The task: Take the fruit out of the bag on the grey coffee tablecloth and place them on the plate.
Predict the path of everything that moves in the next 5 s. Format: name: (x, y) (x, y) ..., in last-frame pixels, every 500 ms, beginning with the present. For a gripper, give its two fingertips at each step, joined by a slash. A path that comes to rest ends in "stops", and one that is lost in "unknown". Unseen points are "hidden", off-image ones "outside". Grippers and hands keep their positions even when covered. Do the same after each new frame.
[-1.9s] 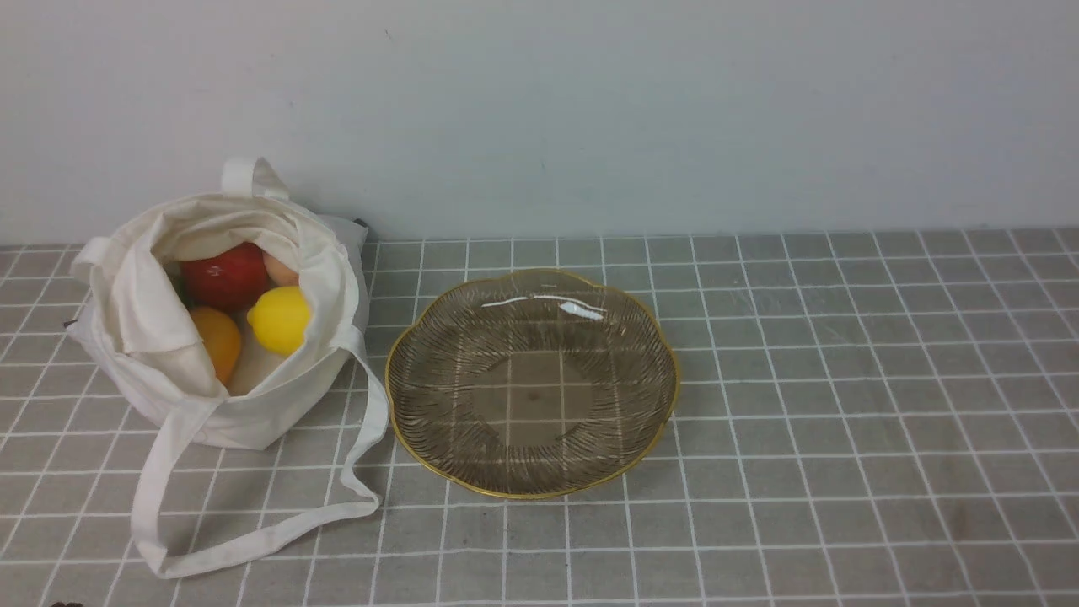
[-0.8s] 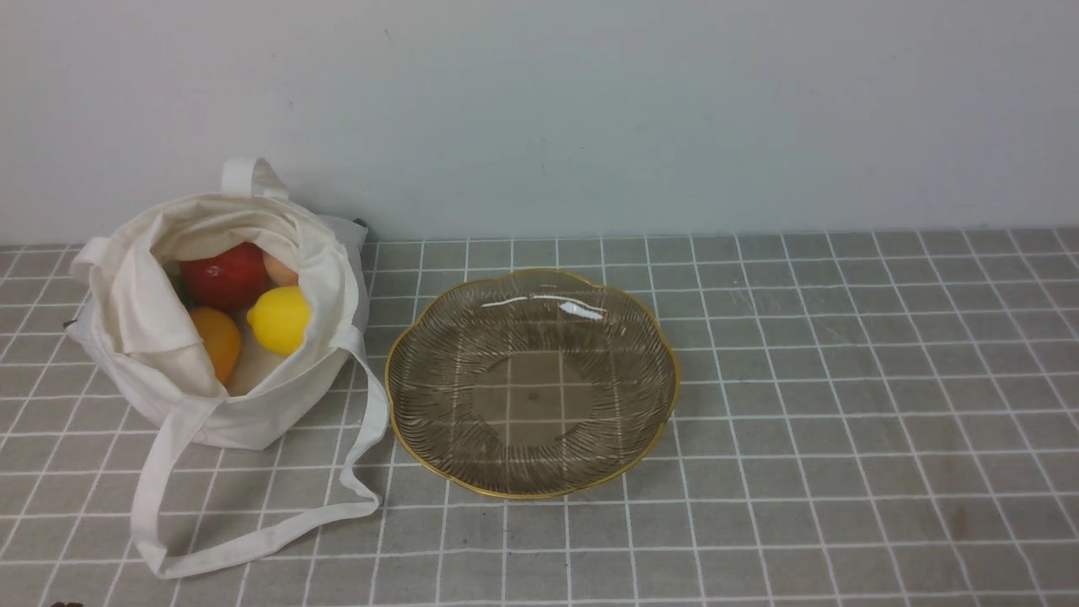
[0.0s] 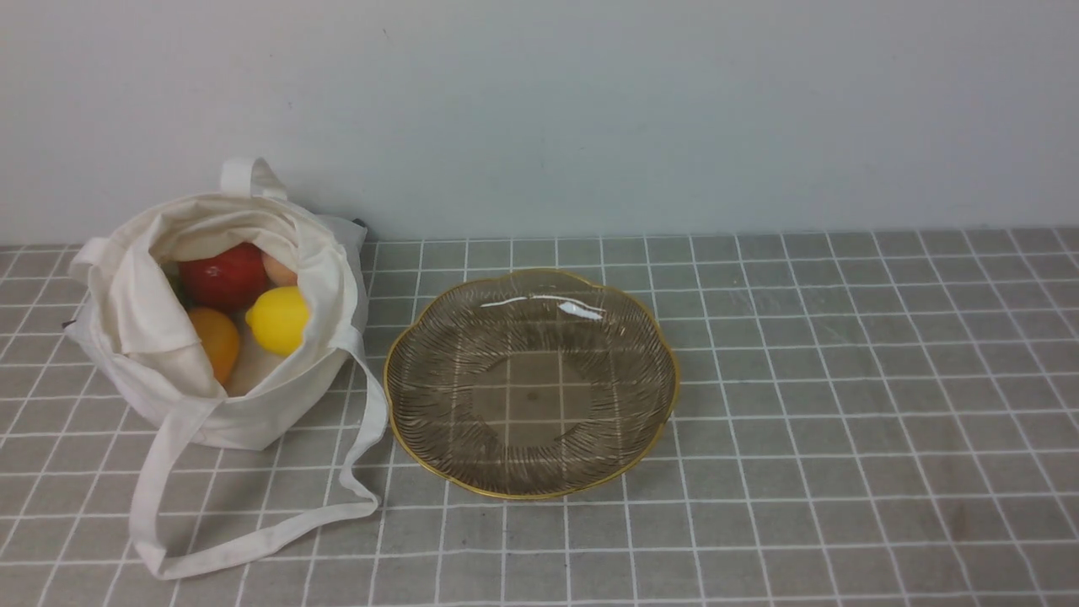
yellow lemon: (280, 320) (280, 320) (280, 320) (280, 320) (290, 312) (298, 303) (296, 337) (296, 341) (298, 338) (297, 342) (294, 349)
robot's left gripper: outside (152, 391)/(152, 391) (247, 315)/(248, 315) (258, 301)/(260, 302) (255, 272)/(315, 295) (263, 277)/(331, 295) (273, 331)/(331, 332) (229, 300)/(229, 300) (243, 307)/(266, 314) (250, 319)/(316, 338) (278, 344)/(333, 360)

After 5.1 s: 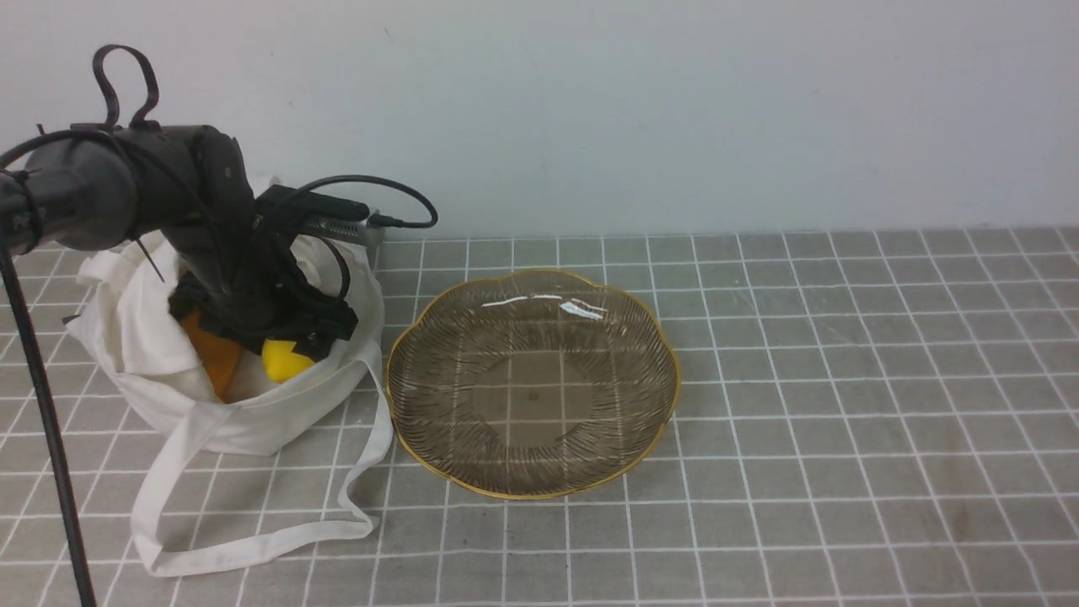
yellow lemon: (293, 351) (246, 290) (444, 367) (481, 396) (478, 413) stops
robot's left gripper: (269, 346)/(326, 360) (219, 276)/(292, 290) (444, 355)/(501, 383) (455, 359)/(514, 388) (301, 38)/(301, 38) outside outside outside outside stops

